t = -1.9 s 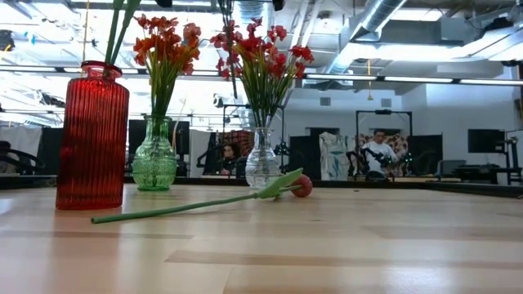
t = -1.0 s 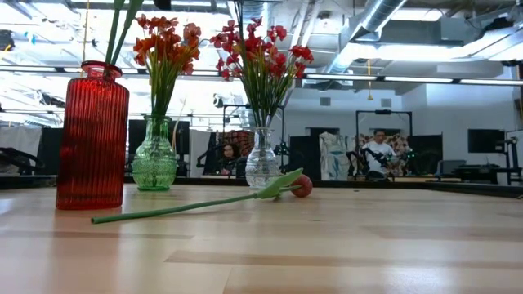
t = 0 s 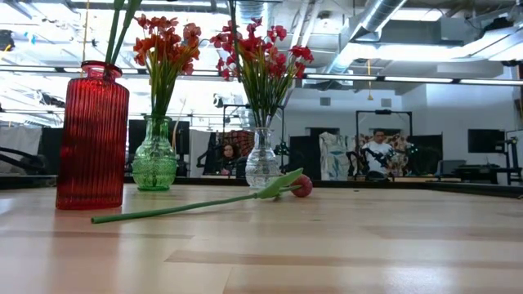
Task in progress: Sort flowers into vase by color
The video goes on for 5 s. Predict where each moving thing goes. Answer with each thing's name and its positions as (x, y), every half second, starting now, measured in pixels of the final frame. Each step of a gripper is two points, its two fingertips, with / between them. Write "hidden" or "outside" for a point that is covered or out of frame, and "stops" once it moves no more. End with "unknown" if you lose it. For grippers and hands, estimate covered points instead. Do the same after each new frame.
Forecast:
orange flower sprig: (233, 11) (220, 14) (208, 18) (206, 21) (206, 21) (168, 10) (125, 12) (121, 15) (135, 34) (148, 48) (156, 57)
robot's left gripper: outside outside outside outside outside outside outside (136, 2)/(136, 2) (143, 2)/(143, 2) (155, 13)/(155, 13) (163, 41)/(163, 41)

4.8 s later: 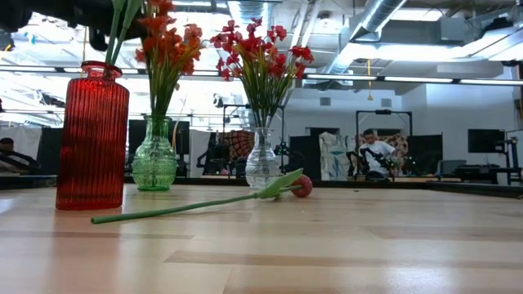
orange flower sprig: (155, 53) (156, 62) (155, 67) (153, 68) (150, 64) (148, 64) (145, 65) stops
bunch of orange flowers: (164, 74) (161, 75) (160, 76) (159, 76) (157, 75) (156, 74) (153, 73) stops
green glass vase: (155, 157) (149, 157) (144, 157) stops
robot's left gripper: (163, 29)/(163, 29) (165, 54)/(165, 54) (165, 68)/(165, 68) (166, 70)/(166, 70) (160, 56)/(165, 53) (151, 57)/(157, 54) (140, 73)/(145, 69) (131, 75)/(133, 70) (123, 72)/(122, 65) (118, 64)/(114, 52) (115, 69)/(110, 55)
robot's right gripper: outside outside outside outside outside outside outside outside outside/(274, 5) (267, 37)/(280, 54) (265, 128)/(288, 139)

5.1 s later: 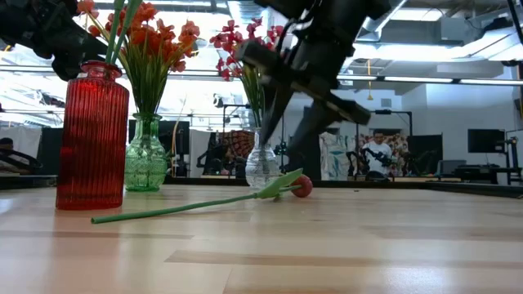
red tulip with long green stem: (233, 198) (232, 199) (234, 201) (261, 184) (279, 140) (293, 20) (270, 10) (245, 10) (230, 10) (214, 8) (154, 12)
robot's left gripper: (115, 68)/(110, 55) (115, 69)/(110, 56) (115, 69)/(110, 56) (115, 70)/(110, 57) (115, 70)/(110, 57) (114, 67)/(107, 53) (121, 55)/(107, 37) (122, 43)/(110, 34) (118, 35)/(116, 34) (132, 49)/(132, 49) (129, 48)/(129, 48)
robot's right gripper: (265, 140)/(289, 151) (267, 169)/(293, 178) (259, 197)/(282, 204) (270, 201)/(271, 202) (259, 125)/(260, 125) (267, 1)/(268, 3) outside outside outside outside outside

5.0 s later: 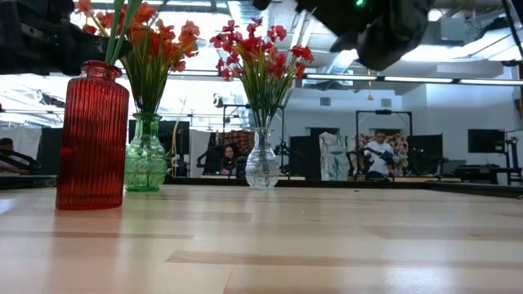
red tulip with long green stem: (154, 12) (119, 5) (117, 8) (115, 9) (113, 11) (111, 11) (107, 8) (112, 10) (117, 18) (122, 27) (122, 29)

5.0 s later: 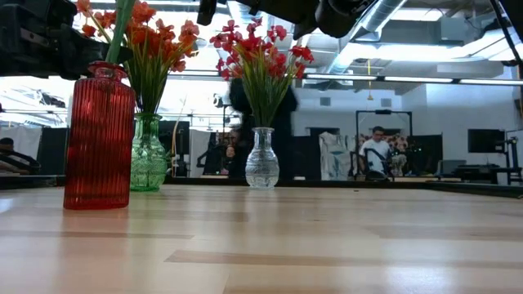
red tulip with long green stem: (122, 29) (120, 51) (120, 56) stops
robot's left gripper: (129, 56)/(129, 56) (129, 56)/(129, 56) (129, 57)/(129, 57) (129, 56)/(129, 56) (129, 56)/(129, 56) (129, 56)/(129, 56) (129, 56)/(129, 56) (129, 56)/(129, 56) (133, 61)/(133, 61) (132, 79)/(132, 79) (132, 79)/(132, 79)
robot's right gripper: outside outside/(148, 9) (212, 3)/(211, 29) outside (370, 1)/(359, 20) (395, 51)/(386, 67) (411, 64)/(400, 79) (403, 73)/(397, 86) (401, 90)/(397, 101) stops

